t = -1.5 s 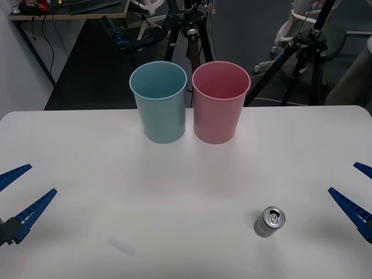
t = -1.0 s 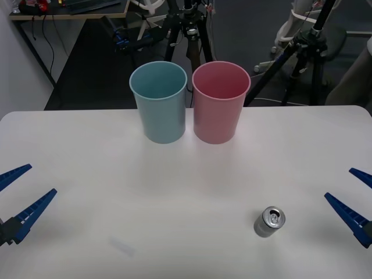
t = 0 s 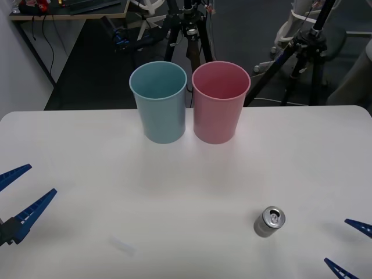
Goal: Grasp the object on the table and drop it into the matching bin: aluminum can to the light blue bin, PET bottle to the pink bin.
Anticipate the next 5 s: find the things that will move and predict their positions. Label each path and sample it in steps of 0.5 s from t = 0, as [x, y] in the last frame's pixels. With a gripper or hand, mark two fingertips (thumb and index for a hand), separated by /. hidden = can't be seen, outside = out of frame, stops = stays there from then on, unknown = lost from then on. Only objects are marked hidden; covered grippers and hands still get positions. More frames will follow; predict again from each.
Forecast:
aluminum can: [269, 222] [269, 222] [269, 222] [269, 222] [269, 222] [269, 222] [268, 221] [266, 220] [274, 215] [293, 195] [290, 158]
human hand: outside outside outside [364, 37]/[355, 30] [360, 35]/[350, 28] [356, 33]/[346, 26] [355, 33]/[345, 26] [356, 31]/[347, 24] [362, 25]/[353, 17] [368, 19]/[359, 9] outside
robot's right gripper: [330, 260]/[348, 224] [306, 266]/[322, 229] [287, 250]/[305, 217] [270, 245]/[287, 212] [257, 241]/[274, 209] [247, 232]/[266, 201] [248, 224]/[260, 206] [253, 215]/[255, 213] [261, 209]/[262, 206] [282, 193]/[284, 190] [282, 148]/[284, 146]

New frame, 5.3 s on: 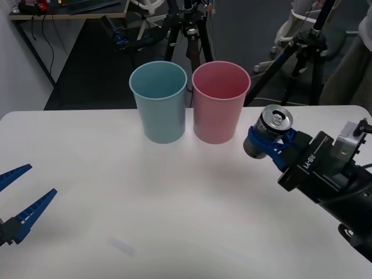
aluminum can: [268, 132] [224, 94] [187, 63] [170, 45] [165, 47] [162, 47] hidden hidden hidden hidden hidden
robot's right gripper: [253, 122]/[255, 119] [210, 84]/[212, 83] [177, 54]/[179, 53] [162, 36]/[165, 36] [159, 39]/[161, 38] [152, 41]/[163, 38] [140, 43]/[174, 35] [140, 42]/[174, 33] [161, 61]/[194, 46] [207, 103]/[236, 81] [267, 145]/[293, 121]

